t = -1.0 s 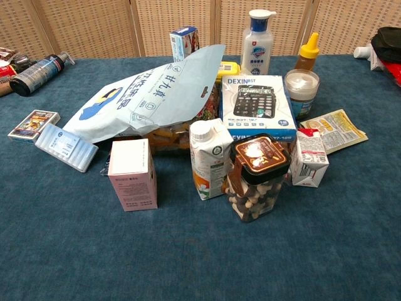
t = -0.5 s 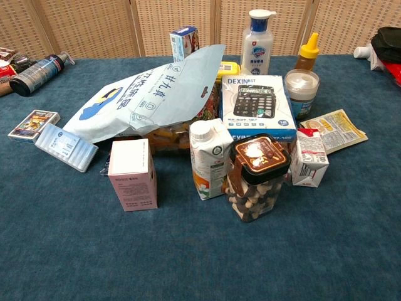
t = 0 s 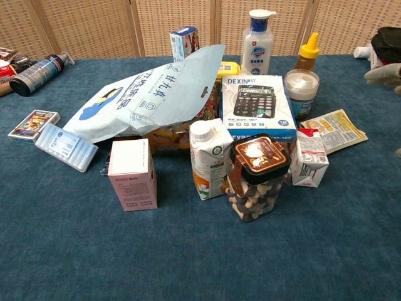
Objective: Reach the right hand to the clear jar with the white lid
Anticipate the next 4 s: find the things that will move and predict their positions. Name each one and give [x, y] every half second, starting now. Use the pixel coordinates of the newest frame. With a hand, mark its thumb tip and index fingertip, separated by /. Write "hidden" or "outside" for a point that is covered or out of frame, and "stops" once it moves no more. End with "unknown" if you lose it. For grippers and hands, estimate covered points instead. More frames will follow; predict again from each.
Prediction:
clear jar with white lid: [300, 94] [300, 94] [297, 93] [302, 93] [300, 93] [301, 93] [301, 93] [306, 99] [324, 55]
right robot hand: [396, 153]/[365, 76] [333, 130]/[316, 73] [288, 108]/[283, 58] [298, 108]/[296, 60] [307, 106]/[306, 59] [291, 103]/[292, 58] [286, 107]/[290, 62] [293, 100]/[298, 71] [312, 52]/[321, 25]

